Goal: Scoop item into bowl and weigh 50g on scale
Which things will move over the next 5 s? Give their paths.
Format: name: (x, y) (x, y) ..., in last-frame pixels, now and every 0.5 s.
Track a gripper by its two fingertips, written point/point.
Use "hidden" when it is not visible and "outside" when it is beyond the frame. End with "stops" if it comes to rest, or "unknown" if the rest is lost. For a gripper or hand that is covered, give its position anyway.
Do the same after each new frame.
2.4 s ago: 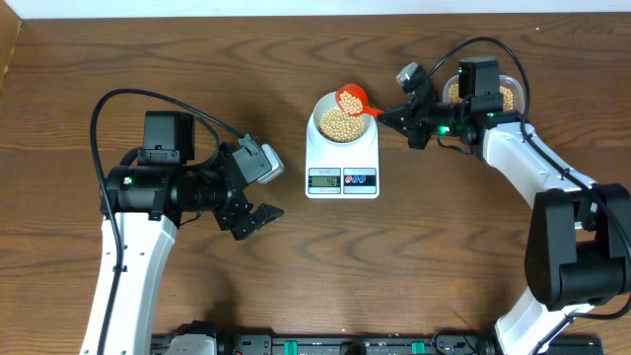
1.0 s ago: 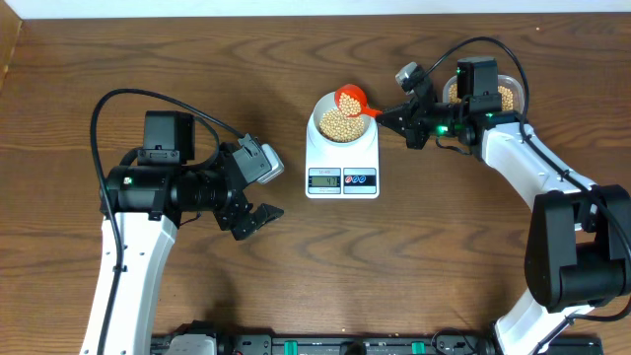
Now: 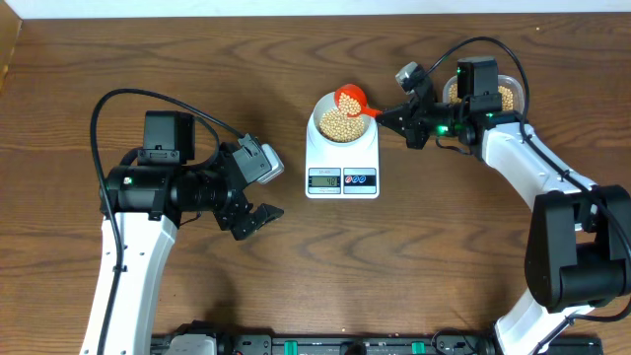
red measuring scoop: (366, 107) (368, 108) (367, 109) (365, 109) (365, 109) (366, 108) (370, 106) (388, 94) (431, 88) (481, 93) (511, 101)
robot's right gripper: (378, 117)/(378, 117) (379, 118)/(379, 118) (378, 118)/(378, 118) (377, 118)/(377, 118) (377, 118)/(377, 118) (377, 118)/(377, 118) (378, 118)/(378, 118) (395, 104)/(395, 104) (439, 94)/(439, 94) (497, 110)/(497, 110) (520, 107)/(520, 107)

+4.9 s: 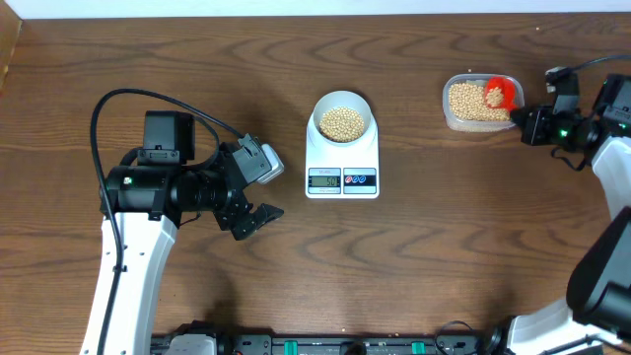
red measuring scoop: (510, 104) (515, 97) hidden hidden (488, 187) (486, 188) (482, 190) (480, 191) (481, 192) (483, 196) (484, 197)
robot's right gripper: (515, 112)/(515, 112) (502, 105)/(502, 105) (506, 103)/(506, 103) (549, 140)/(549, 140) (499, 178)/(499, 178) (480, 193)/(480, 193) (480, 191)/(480, 191) (477, 196)/(481, 199) (472, 188)/(499, 211) (476, 195)/(507, 218) (489, 175)/(525, 196)

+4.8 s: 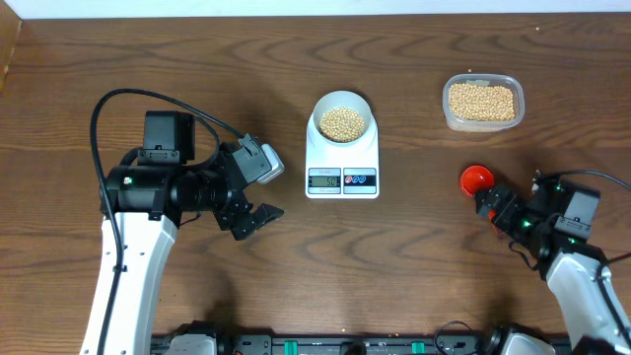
robot's right gripper: (478, 193)/(511, 216) (517, 138)/(563, 150) (525, 127)/(575, 136) (526, 116)/(576, 124) (518, 127)/(574, 127) (500, 158)/(552, 160) (492, 159)/(542, 154) (470, 172)/(520, 158) (461, 200)/(516, 183) (459, 214)/(514, 197) (457, 220)/(510, 203)

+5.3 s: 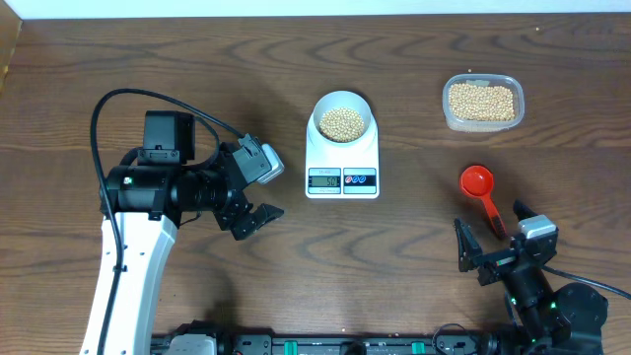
robot's right gripper: (458, 220)/(512, 204) (460, 218)/(515, 203) (455, 207)/(510, 192) (456, 207)/(511, 193) stops

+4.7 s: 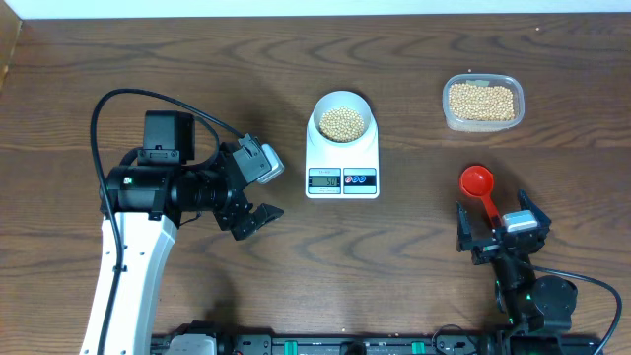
robot's left gripper: (260, 166)/(282, 209) (260, 166)/(282, 209) (260, 166)/(282, 209) (260, 166)/(282, 209) (260, 166)/(282, 209) (257, 143)/(283, 186) (237, 106)/(279, 129) (233, 106)/(277, 125) (230, 126)/(274, 141) (223, 165)/(269, 183) (216, 191)/(261, 204)

